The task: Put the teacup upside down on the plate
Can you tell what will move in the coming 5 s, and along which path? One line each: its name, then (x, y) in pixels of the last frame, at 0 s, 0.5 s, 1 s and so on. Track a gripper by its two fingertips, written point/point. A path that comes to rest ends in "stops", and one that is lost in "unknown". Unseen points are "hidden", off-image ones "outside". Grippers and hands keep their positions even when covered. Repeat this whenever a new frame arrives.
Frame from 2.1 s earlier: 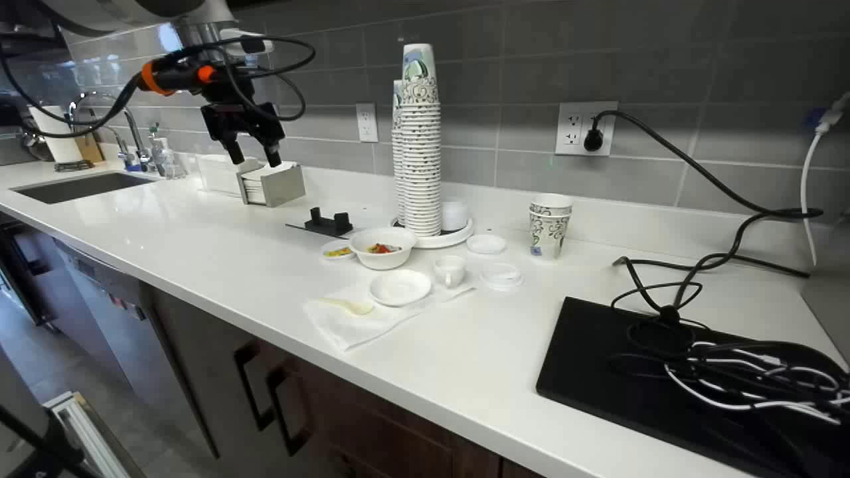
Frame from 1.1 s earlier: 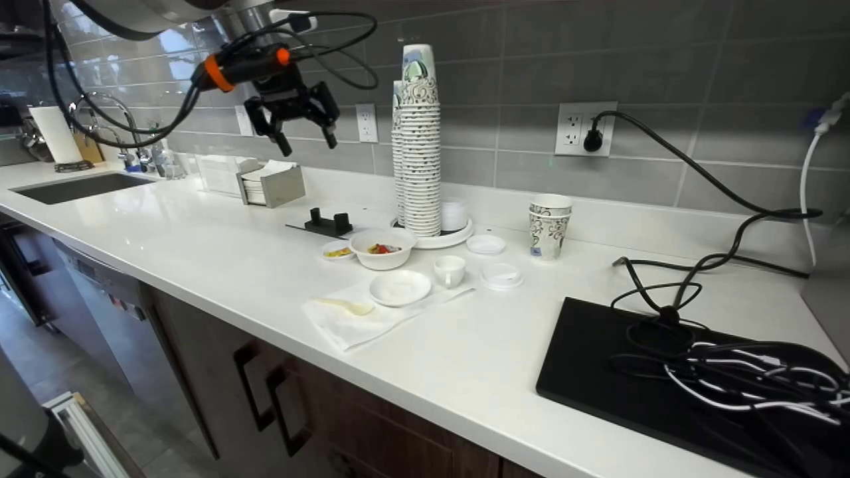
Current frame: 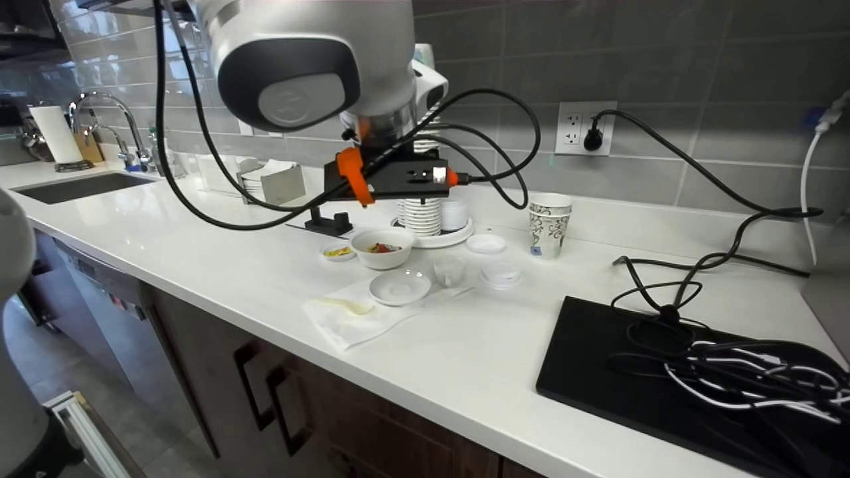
gripper: (421, 201)/(369, 203) (428, 198)/(377, 203) (447, 228)/(399, 234) (462, 263)/(414, 269) (476, 265)/(432, 267) (473, 268)/(438, 266) (473, 272)/(433, 268) (476, 275)/(432, 270) (469, 278)/(431, 274) (460, 281)/(439, 279) (455, 280)/(449, 280)

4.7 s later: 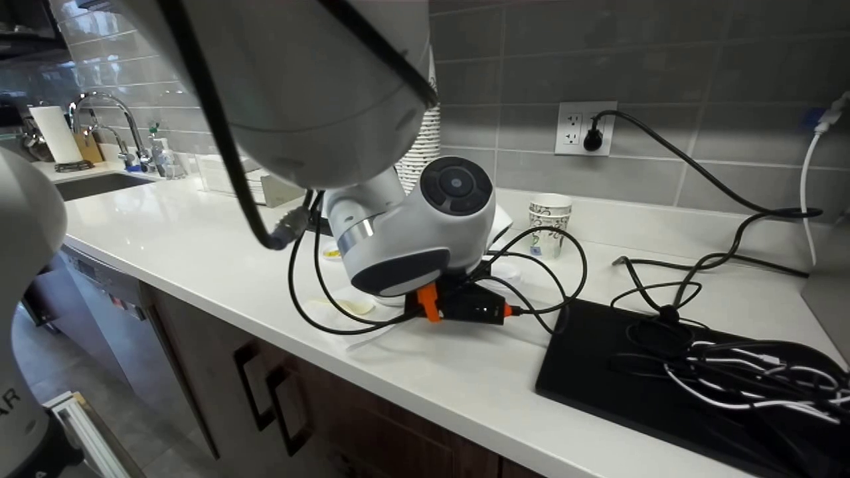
small white teacup: hidden hidden hidden hidden (421, 244) (389, 252) (384, 251) (382, 249) (380, 247) (382, 247) hidden
gripper: (455, 281)/(446, 280) (455, 278)/(450, 278) (446, 250)/(440, 250) (414, 243)/(408, 240) (419, 250)/(414, 246) (393, 258)/(390, 253) (393, 270)/(391, 264) (384, 267)/(382, 260) (384, 249)/(384, 243) (386, 247)/(388, 242) (399, 244)/(402, 240)

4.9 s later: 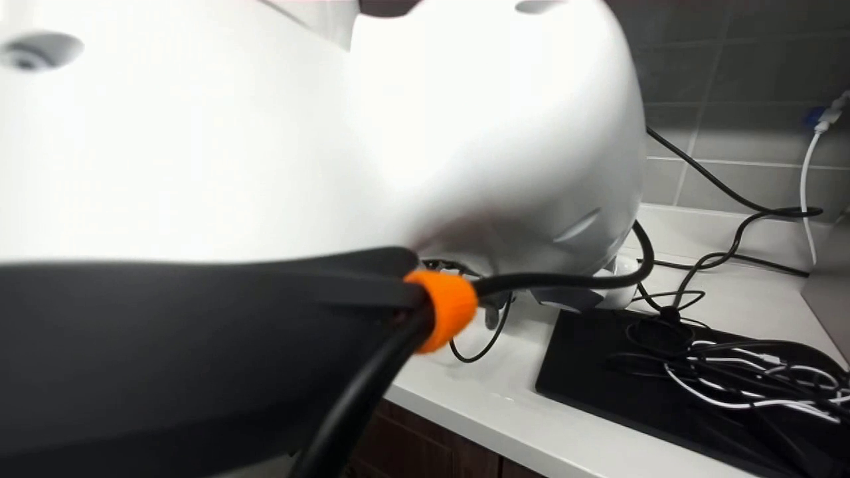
gripper: (397, 244)/(400, 240) (408, 249)/(412, 247) (409, 249)/(412, 247) (402, 256)/(406, 254) (399, 262)/(402, 260) (398, 264)/(401, 263) (400, 264)/(403, 263) (401, 264)/(404, 263) (395, 267)/(406, 264) (395, 268)/(404, 266) (389, 256)/(413, 247)

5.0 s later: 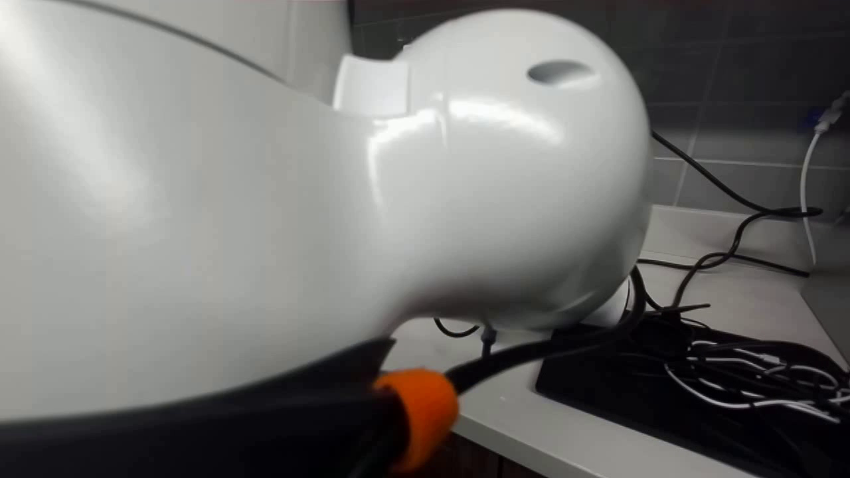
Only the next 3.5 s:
gripper: (389, 256)/(413, 247) (374, 246)/(399, 231) (340, 249)/(361, 233) (321, 267)/(337, 249) (304, 315)/(313, 293) (302, 319)/(311, 298) (338, 297)/(321, 272) (383, 265)/(342, 257)

